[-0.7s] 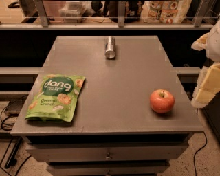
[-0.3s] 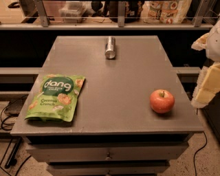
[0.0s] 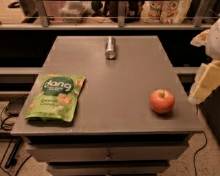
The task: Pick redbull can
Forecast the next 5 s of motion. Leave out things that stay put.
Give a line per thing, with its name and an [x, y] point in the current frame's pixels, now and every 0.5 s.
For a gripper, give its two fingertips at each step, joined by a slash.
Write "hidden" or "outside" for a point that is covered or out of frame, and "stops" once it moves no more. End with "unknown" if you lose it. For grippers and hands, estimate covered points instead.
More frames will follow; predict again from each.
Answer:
robot gripper: [192, 100]/[192, 43] [179, 90]/[184, 37] [161, 80]/[168, 34] [140, 72]/[150, 31] [129, 67]/[140, 30] [123, 64]/[135, 30] [117, 61]/[130, 30] [111, 60]/[126, 34] [107, 59]/[125, 37] [104, 59]/[122, 40] [101, 59]/[119, 42]

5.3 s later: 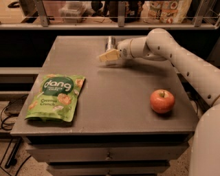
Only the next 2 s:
silver Red Bull can: [110, 47] [106, 46] [101, 45] [101, 42] [101, 33]
robot gripper: [99, 59]/[116, 44] [98, 56]/[112, 45] [97, 53]/[108, 45] [102, 48]/[108, 42] [103, 39]/[110, 32]

